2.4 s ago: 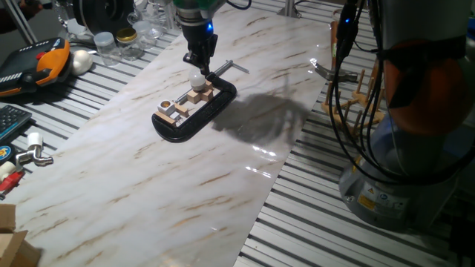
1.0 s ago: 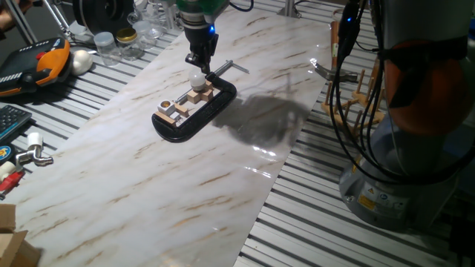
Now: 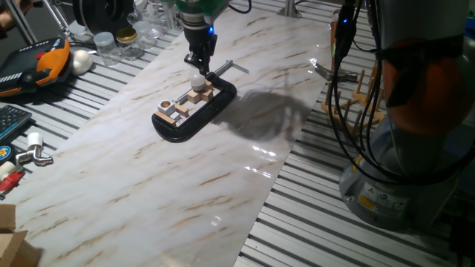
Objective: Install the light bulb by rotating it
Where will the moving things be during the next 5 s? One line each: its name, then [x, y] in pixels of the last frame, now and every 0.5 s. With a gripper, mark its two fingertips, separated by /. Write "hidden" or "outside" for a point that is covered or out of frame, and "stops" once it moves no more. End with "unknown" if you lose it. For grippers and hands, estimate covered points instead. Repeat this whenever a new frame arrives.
gripper: [203, 73]/[204, 71] [200, 71]/[205, 65] [198, 74]/[206, 64] [198, 75]/[207, 64] [196, 78]/[207, 64] [195, 77]/[207, 63] [194, 78]/[206, 65] stops

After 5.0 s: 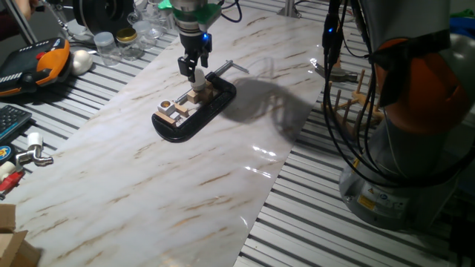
white light bulb: [197, 81] [197, 81] [197, 81] [197, 81] [197, 81] [197, 79] [195, 74] [193, 70] [188, 72] [184, 77] [184, 78]
gripper: [191, 80]/[203, 67] [190, 82]/[202, 69] [190, 82]/[202, 69] [192, 81]/[200, 72] [192, 81]/[200, 71] [192, 79]/[200, 70] [190, 74]/[198, 65] [187, 69]/[196, 60] [181, 71]/[190, 62] [178, 77]/[188, 68] [179, 78]/[188, 69]

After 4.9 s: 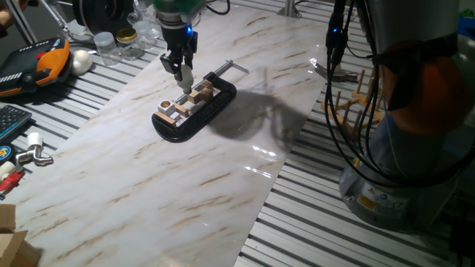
white light bulb: [184, 78] [185, 79] [182, 79] [174, 82] [168, 85] [165, 87] [163, 90] stops
gripper: [179, 78]/[188, 69] [179, 78]/[187, 69] [177, 78]/[185, 69] [168, 80]/[177, 70] [161, 85]/[170, 76] [159, 87]/[167, 77] [157, 88]/[165, 78] [156, 89]/[164, 79] stops

